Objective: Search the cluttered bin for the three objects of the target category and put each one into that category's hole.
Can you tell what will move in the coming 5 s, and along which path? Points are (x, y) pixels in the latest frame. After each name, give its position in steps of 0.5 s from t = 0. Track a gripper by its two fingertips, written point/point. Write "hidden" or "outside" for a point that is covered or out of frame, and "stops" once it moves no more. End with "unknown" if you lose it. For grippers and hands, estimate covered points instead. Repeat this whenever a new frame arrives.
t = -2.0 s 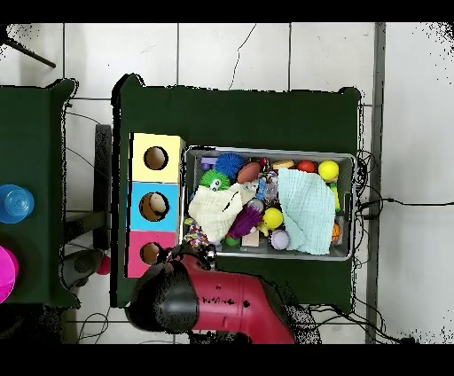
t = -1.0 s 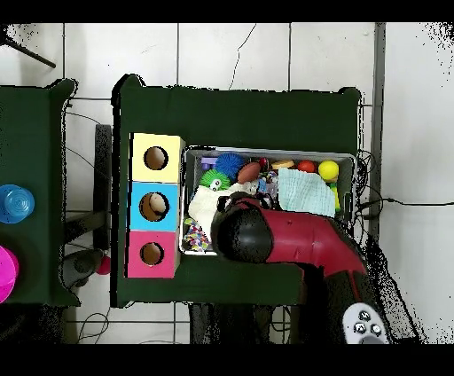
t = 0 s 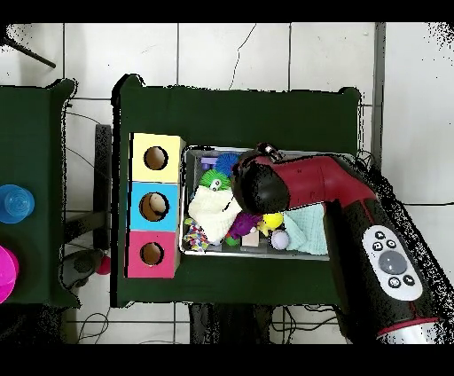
gripper: (247, 157)/(258, 146) (233, 160)/(242, 148) (238, 168)/(246, 155) (254, 167)/(261, 153) (259, 170)/(264, 156) (259, 173)/(264, 159) (259, 176)/(263, 162) (258, 178)/(262, 164) (259, 185)/(262, 171) (257, 189)/(260, 176) (258, 190)/(260, 177)

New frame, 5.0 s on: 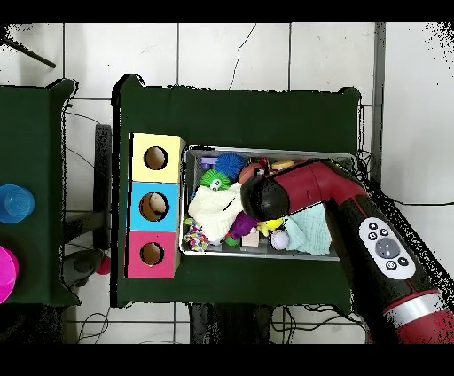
blue and silver toy robot: hidden hidden hidden hidden hidden hidden hidden hidden (258, 200) (247, 201) (216, 208)
gripper: (258, 190)/(260, 177) (257, 193)/(260, 179) (255, 197)/(258, 184) (253, 204)/(256, 191) (251, 208)/(254, 195) (248, 203)/(250, 190) (248, 202)/(250, 190) (250, 199)/(253, 188) (257, 198)/(262, 186) (252, 197)/(258, 185) (221, 208)/(228, 197)

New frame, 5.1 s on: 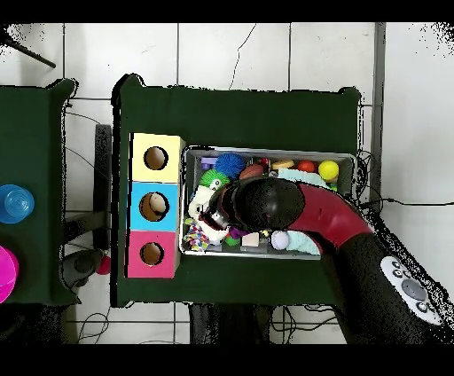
blue and silver toy robot: (208, 211) (176, 209) (165, 213) (158, 223) (145, 224) (126, 227) (123, 228) (125, 222) (126, 216) stops
gripper: (204, 213)/(211, 204) (171, 210)/(179, 201) (162, 214)/(170, 206) (152, 224)/(159, 216) (137, 224)/(144, 215) (122, 228)/(129, 219) (121, 229)/(128, 220) (126, 224)/(133, 214) (126, 218)/(133, 208) stops

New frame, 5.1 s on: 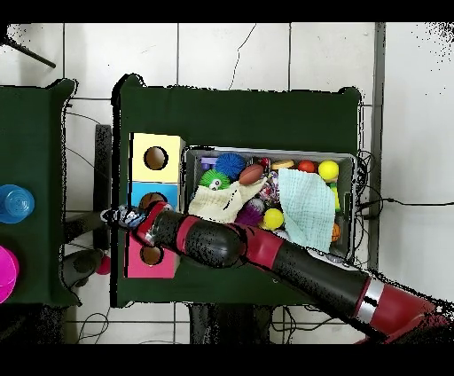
blue and silver toy robot: (123, 216) (119, 221) (118, 225) (123, 221) (127, 216) (134, 210) (143, 204) (148, 205) (151, 209) (152, 209) (159, 206)
blue plastic cup: (13, 204) (13, 204) (13, 204) (15, 202) (14, 199) (18, 205) (26, 216) (24, 216) (28, 211) (27, 209) (27, 206)
gripper: (123, 219)/(130, 208) (118, 223)/(125, 213) (117, 226)/(123, 216) (122, 223)/(128, 213) (125, 219)/(131, 209) (131, 210)/(138, 200) (134, 208)/(143, 195) (137, 213)/(146, 200) (142, 224)/(150, 211) (150, 225)/(158, 212) (156, 221)/(163, 209)

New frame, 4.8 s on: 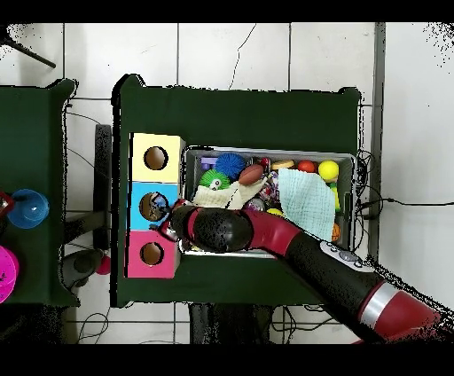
blue plastic cup: (28, 209) (25, 201) (13, 187) (1, 170) hidden hidden hidden hidden hidden hidden hidden
gripper: (154, 222)/(161, 209) (159, 222)/(166, 209) (168, 215)/(175, 202) (186, 197)/(194, 184) (205, 189)/(212, 175) (221, 190)/(227, 176) (237, 188)/(241, 174) (256, 185)/(260, 171) (262, 192)/(271, 181) (240, 211)/(251, 203) (223, 228)/(233, 220)

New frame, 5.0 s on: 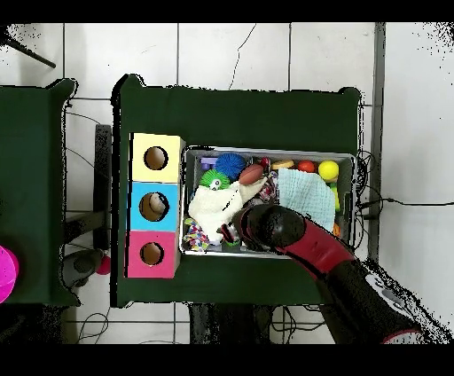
cream cloth: (218, 209) (218, 208) (218, 207) (218, 206) (219, 204) (233, 198) (258, 188) (274, 184) (275, 179) (267, 187) (280, 191)
gripper: (223, 228)/(233, 220) (216, 221)/(227, 214) (216, 216)/(218, 215) (217, 214)/(217, 214) (221, 218)/(221, 218) (244, 202)/(244, 202) (269, 190)/(269, 190) (287, 186)/(288, 186) (288, 183)/(288, 183) (279, 192)/(279, 192) (292, 204)/(292, 204)

